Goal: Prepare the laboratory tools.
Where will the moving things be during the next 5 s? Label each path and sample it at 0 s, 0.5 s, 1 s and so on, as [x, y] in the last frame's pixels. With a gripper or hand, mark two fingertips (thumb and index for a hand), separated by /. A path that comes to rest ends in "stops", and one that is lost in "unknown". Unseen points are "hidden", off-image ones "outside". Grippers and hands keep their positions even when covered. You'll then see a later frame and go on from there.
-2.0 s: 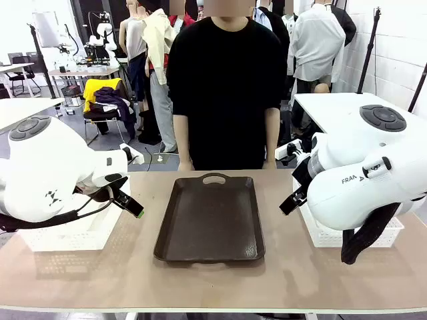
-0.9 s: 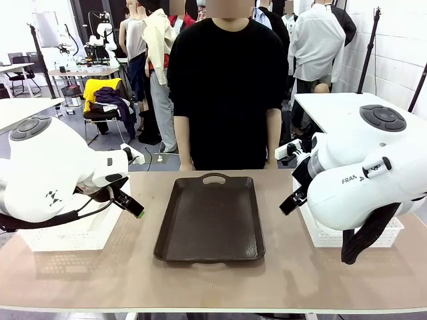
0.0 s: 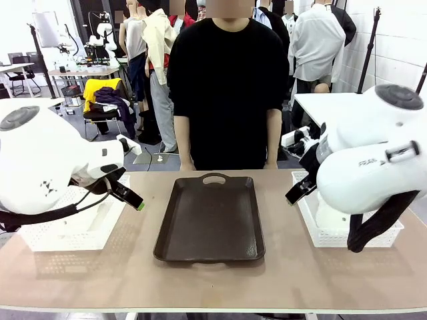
hand on the left: [193, 175]/[189, 183] [192, 175]/[188, 183] [191, 175]/[187, 183] [191, 175]/[186, 183] [191, 175]/[186, 183] [191, 175]/[186, 183] [194, 176]/[189, 184] [195, 175]/[191, 183] [203, 173]/[198, 181] [207, 173]/[203, 181] [210, 173]/[205, 181]
hand on the right: [265, 173]/[269, 181] [263, 173]/[267, 181] [261, 173]/[265, 181] [261, 173]/[265, 181] [262, 173]/[266, 181] [263, 173]/[267, 181] [266, 173]/[270, 181] [278, 170]/[286, 177] [315, 129]/[320, 133] [318, 157]/[329, 171] [319, 158]/[329, 173]
robot's left gripper: [141, 207]/[120, 195] [120, 192]/[109, 187] [92, 177]/[84, 181] [89, 181]/[78, 184] [76, 167]/[77, 182] [55, 148]/[63, 170] [62, 155]/[65, 178] stops
robot's right gripper: [313, 186]/[289, 201] [315, 169]/[295, 179] [353, 165]/[337, 168] [351, 164]/[334, 167] [372, 154]/[377, 135] [372, 172]/[376, 143] [377, 171]/[379, 142] stops

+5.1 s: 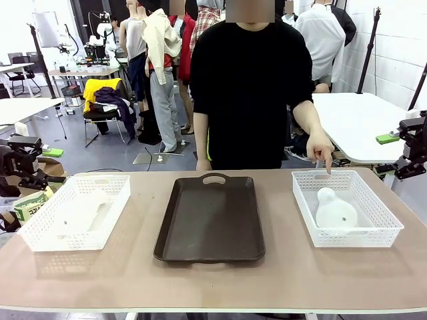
hand on the left: [210, 173]/[206, 181] [204, 171]/[200, 179] [203, 172]/[198, 180] [201, 173]/[196, 181] stops
hand on the right: [319, 159]/[330, 173] [314, 158]/[326, 172] [312, 157]/[323, 170] [310, 155]/[321, 169] [309, 154]/[319, 168] [298, 152]/[307, 162] [282, 149]/[290, 152] [276, 167]/[281, 175] [273, 169]/[277, 177] stops
robot's right gripper: [375, 171]/[377, 141] [375, 171]/[377, 141] [385, 159]/[375, 132] [373, 150]/[347, 131] [356, 168]/[325, 158] [349, 176]/[320, 169] [350, 177]/[320, 170] [352, 187]/[321, 183] [345, 190]/[315, 188] [342, 193]/[313, 192] [341, 198]/[312, 196]

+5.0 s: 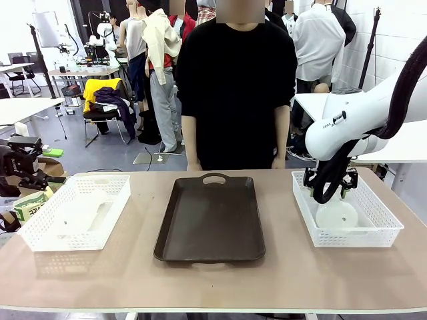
translucent conical flask with white cap: [335, 211] [335, 211] [335, 211] [335, 211] [335, 211] [337, 211] [337, 211] [337, 211] [337, 211] [343, 210] [357, 200]
hand on the left: [201, 175]/[196, 183] [201, 175]/[196, 183] [201, 175]/[196, 183] [201, 175]/[196, 183] [201, 175]/[196, 183] [201, 175]/[196, 183] [201, 175]/[196, 183] [202, 175]/[197, 183] [202, 174]/[198, 182] [206, 166]/[201, 174] [203, 140]/[203, 148]
robot's right gripper: [341, 198]/[312, 196] [340, 199]/[312, 197] [341, 202]/[312, 200] [339, 204]/[315, 203] [335, 202]/[319, 202] [337, 205]/[321, 205] [337, 205]/[321, 205] [337, 205]/[321, 205] [337, 205]/[321, 204] [343, 203]/[326, 201] [355, 186]/[338, 184]

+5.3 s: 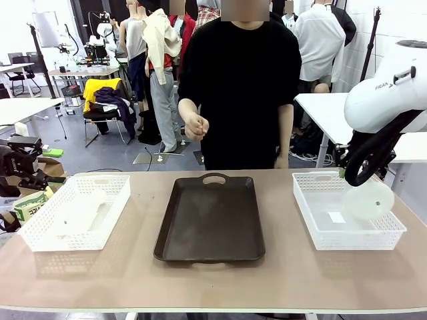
translucent conical flask with white cap: [366, 193] [368, 189] [369, 185] [369, 184] [350, 161] [294, 139] [253, 138] [228, 157] [217, 167] [211, 170] [210, 172]
hand on the left: [202, 125]/[204, 132] [204, 145]/[201, 156] [205, 156]/[198, 170] [204, 155]/[198, 169] [201, 153]/[196, 165] [198, 151]/[192, 162] [196, 150]/[190, 161] [190, 142]/[185, 146] [175, 146]/[166, 137] [165, 149]/[154, 132] [164, 149]/[152, 134]
hand on the right: [275, 169]/[279, 177] [279, 168]/[283, 177] [281, 168]/[285, 177] [280, 168]/[284, 177] [276, 168]/[280, 177] [274, 168]/[278, 177] [275, 168]/[279, 177] [277, 168]/[281, 177] [281, 168]/[285, 176] [283, 167]/[287, 176] [280, 167]/[284, 176]
robot's right gripper: [360, 179]/[342, 177] [361, 168]/[342, 166] [361, 168]/[343, 166] [361, 167]/[342, 165] [341, 142]/[323, 142] [273, 118]/[259, 124] [237, 118]/[225, 126] [210, 144]/[201, 154] [195, 162]/[186, 171] stops

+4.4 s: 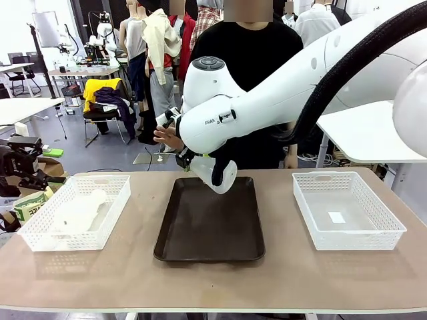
translucent conical flask with white cap: [211, 170] [210, 172] [210, 172] [210, 172] [210, 172] [210, 172] [210, 172] [210, 172] [194, 153] [180, 133] [188, 150]
hand on the left: [165, 149]/[154, 132] [164, 149]/[152, 134] [165, 150]/[153, 136] [165, 149]/[155, 139] [170, 153]/[165, 162] [168, 151]/[161, 153] [173, 154]/[166, 158] [178, 158]/[171, 167] [188, 156]/[182, 166] [199, 153]/[195, 160] [194, 161]/[191, 169]
hand on the right: [284, 167]/[288, 176] [280, 167]/[284, 176] [277, 167]/[281, 176] [277, 167]/[281, 176] [278, 167]/[282, 176] [284, 167]/[288, 176] [284, 167]/[288, 176] [282, 167]/[286, 176] [276, 168]/[280, 177] [271, 169]/[275, 178] [272, 169]/[276, 178]
robot's right gripper: [194, 161]/[184, 170] [192, 163]/[183, 171] [192, 163]/[183, 171] [192, 163]/[183, 171] [192, 163]/[183, 171] [192, 163]/[183, 171] [192, 163]/[183, 171] [192, 163]/[183, 171] [179, 140]/[170, 150] [158, 111]/[150, 120] [177, 128]/[173, 137]

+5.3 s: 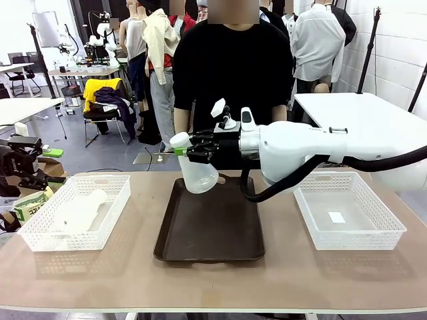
translucent conical flask with white cap: [195, 166] [194, 167] [197, 171] [199, 174] [202, 177] [203, 182] [206, 184] stops
hand on the left: [189, 168]/[185, 177] [193, 170]/[188, 179] [193, 171]/[188, 179] [193, 171]/[189, 180] [193, 172]/[189, 180] [194, 172]/[189, 180] [195, 171]/[191, 179] [197, 171]/[192, 179] stops
robot's right gripper: [179, 142]/[174, 151] [178, 144]/[173, 153] [185, 141]/[180, 150] [191, 141]/[186, 149] [188, 156]/[184, 163] [187, 162]/[185, 168] [193, 161]/[189, 171] [202, 158]/[195, 171] [206, 157]/[198, 170] stops

